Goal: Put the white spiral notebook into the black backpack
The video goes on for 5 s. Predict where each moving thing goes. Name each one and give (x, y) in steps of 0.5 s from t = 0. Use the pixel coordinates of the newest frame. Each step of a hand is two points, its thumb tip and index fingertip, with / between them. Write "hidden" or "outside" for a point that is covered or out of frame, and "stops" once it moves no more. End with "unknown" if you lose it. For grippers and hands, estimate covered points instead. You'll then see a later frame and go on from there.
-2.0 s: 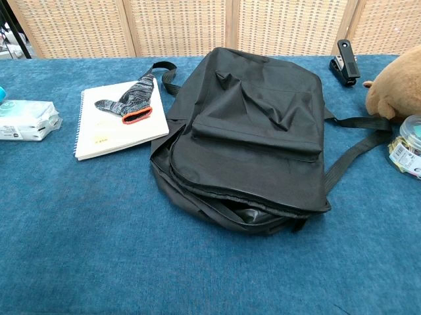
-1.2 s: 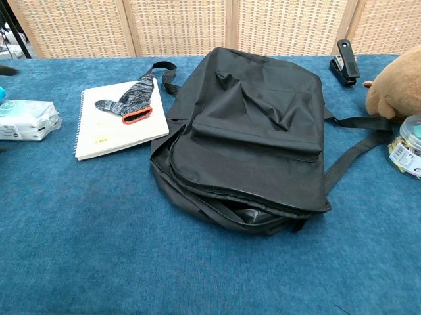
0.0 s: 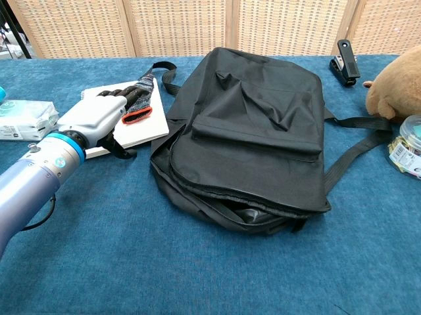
white spiral notebook: (121, 117) (119, 115) (109, 104) (107, 94) (99, 86) (82, 75) (67, 57) (71, 54) (72, 56) stops
grey knit glove with orange cuff: (130, 102) (128, 100) (122, 93) (120, 84) (118, 77) (116, 68) hidden hidden hidden hidden hidden
left robot hand: (135, 153)/(148, 92) (130, 148)/(139, 89) (109, 136)/(120, 82) (89, 117)/(100, 78) (72, 98)/(76, 89) (52, 82)/(53, 73) (37, 51)/(38, 41) (42, 39)/(43, 30) (41, 37)/(43, 30) (47, 42)/(49, 33) (45, 41)/(48, 32)
right robot hand: outside outside outside outside outside outside outside (387, 177)/(332, 100) (298, 199)/(255, 129) (259, 208)/(219, 138) (251, 209)/(216, 143)

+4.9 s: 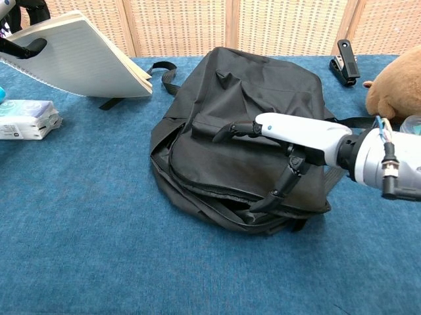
white spiral notebook: (74, 59) (73, 58) (69, 57) (69, 57) (72, 54) (76, 41) (76, 39) (87, 51) (137, 64) (173, 82) (193, 118)
left robot hand: (45, 41)/(48, 32) (43, 41)/(45, 31) (37, 39)/(40, 29) (35, 38)/(37, 27) (27, 26)/(28, 13) (11, 0)/(12, 0) outside outside (72, 18)/(74, 3) (109, 40)/(112, 21) (151, 87)/(155, 70)
right robot hand: (250, 209)/(214, 141) (254, 210)/(223, 149) (271, 179)/(248, 142) (272, 139)/(259, 118) (270, 92)/(263, 73) (282, 77)/(278, 61) (286, 77)/(281, 63) (290, 73)/(284, 61) (284, 67)/(277, 55) (285, 63)/(277, 51) (286, 62)/(279, 50)

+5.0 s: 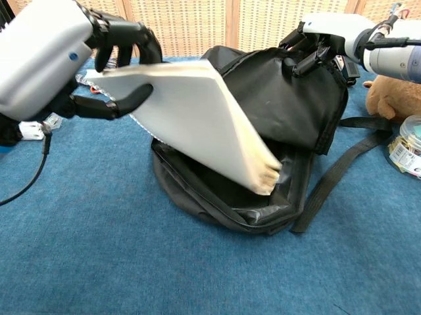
white spiral notebook: (193, 118) (207, 134) (217, 137) (225, 134) (232, 131) (238, 126) (242, 120) (243, 119) (241, 121) (236, 127) (236, 127)
left robot hand: (151, 87)/(155, 70) (165, 135)/(171, 125) (182, 154)/(190, 146) (202, 161)/(209, 153) (216, 163)/(223, 157) (224, 156)/(232, 151) (230, 147)/(238, 142) (230, 146)/(238, 141) (218, 155)/(255, 123) (201, 164)/(242, 123) (174, 157)/(212, 106)
right robot hand: (286, 62)/(279, 50) (289, 65)/(281, 53) (291, 66)/(283, 53) (290, 69)/(281, 56) (288, 69)/(278, 57) (284, 67)/(273, 54) (277, 66)/(266, 52) (274, 62)/(261, 48) (285, 64)/(274, 50) (293, 65)/(284, 50) (302, 69)/(293, 53)

